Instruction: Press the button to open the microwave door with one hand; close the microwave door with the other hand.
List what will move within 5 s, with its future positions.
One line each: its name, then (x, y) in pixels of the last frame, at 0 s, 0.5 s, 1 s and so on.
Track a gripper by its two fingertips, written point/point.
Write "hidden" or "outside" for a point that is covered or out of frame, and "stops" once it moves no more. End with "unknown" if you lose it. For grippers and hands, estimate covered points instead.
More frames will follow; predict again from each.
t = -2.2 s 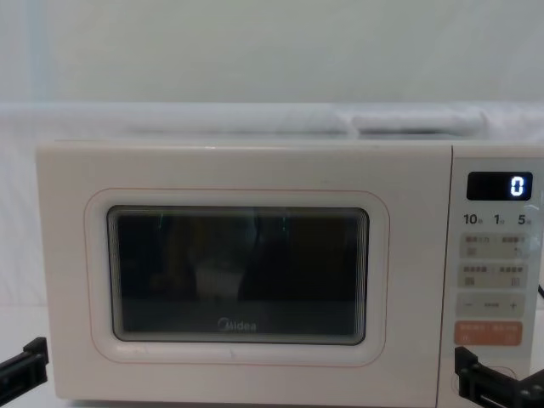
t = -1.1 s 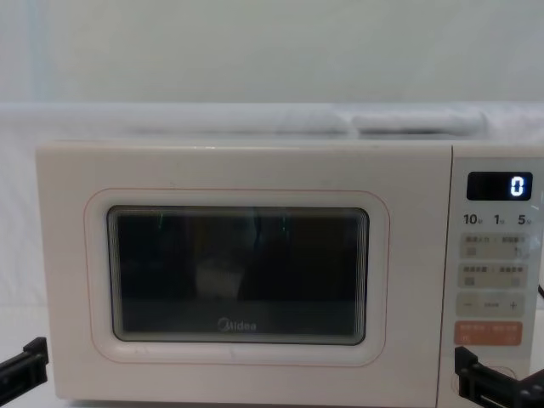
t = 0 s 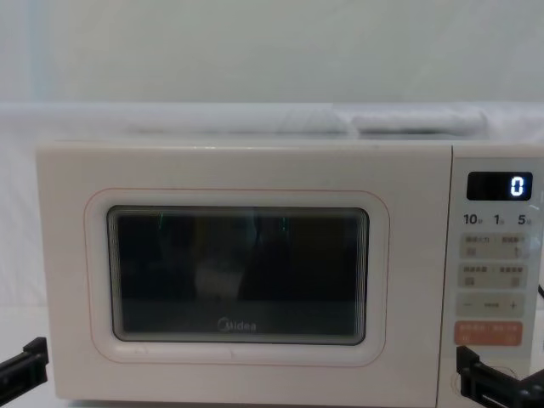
right gripper: (462, 356)/(542, 364) (479, 354)/(536, 359) (495, 351)/(528, 354) (509, 351)/(522, 352) (507, 366)/(520, 367) (500, 380)/(512, 380) (494, 380)/(507, 381) (496, 381)/(509, 382) (490, 379)/(503, 380) (483, 376)/(496, 377) (478, 375)/(491, 376)

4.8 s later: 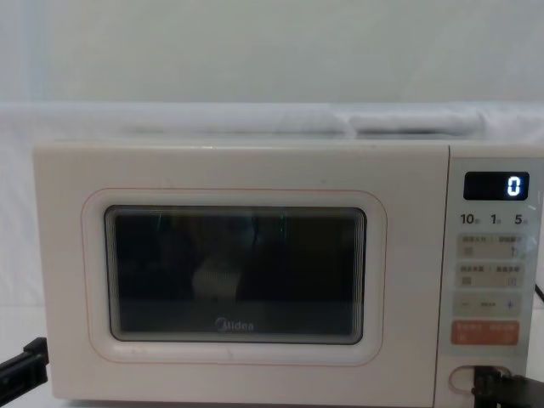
cream microwave door with window: (241, 274) (241, 275) (236, 282) (173, 304) (41, 308) stops
right gripper: (479, 375)/(492, 376) (477, 376)/(490, 377) (475, 376)/(488, 377) (480, 376)/(493, 377) (498, 378)/(511, 379) (514, 382)/(530, 382) (516, 381)/(542, 378) (501, 385)/(542, 390) (496, 388)/(542, 394) stops

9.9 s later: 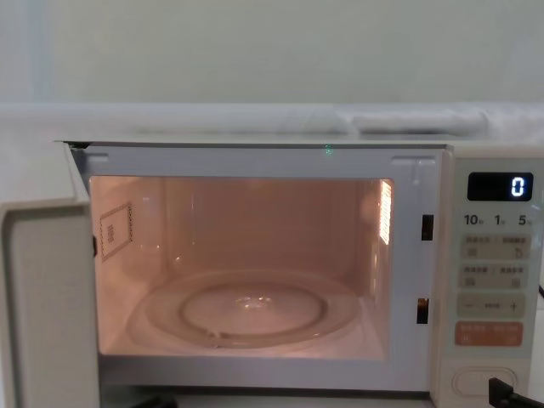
cream microwave door with window: (42, 308) (42, 308) (118, 303) (194, 299) (242, 293) (249, 286) (250, 282) (249, 279) (248, 276) (246, 274) (244, 274)
left gripper: outside outside outside outside (209, 209)/(196, 205) (228, 189)/(215, 186) (238, 184)/(226, 182) (246, 182)/(234, 181) (254, 181)/(242, 180) stops

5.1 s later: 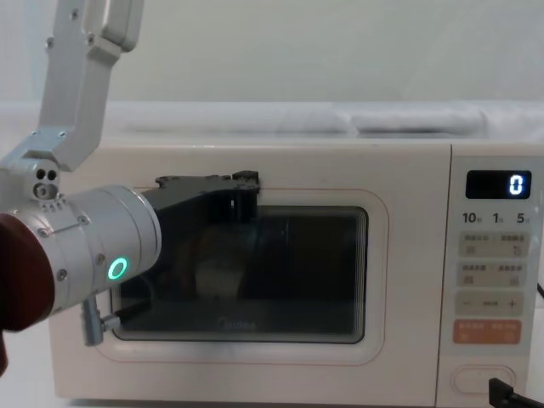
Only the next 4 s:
left gripper: (253, 179)/(241, 178) (190, 207)/(177, 206) (126, 236)/(114, 234) (84, 273)/(62, 272) (71, 326)/(29, 324) (71, 367)/(0, 365) (76, 364)/(0, 361) stops

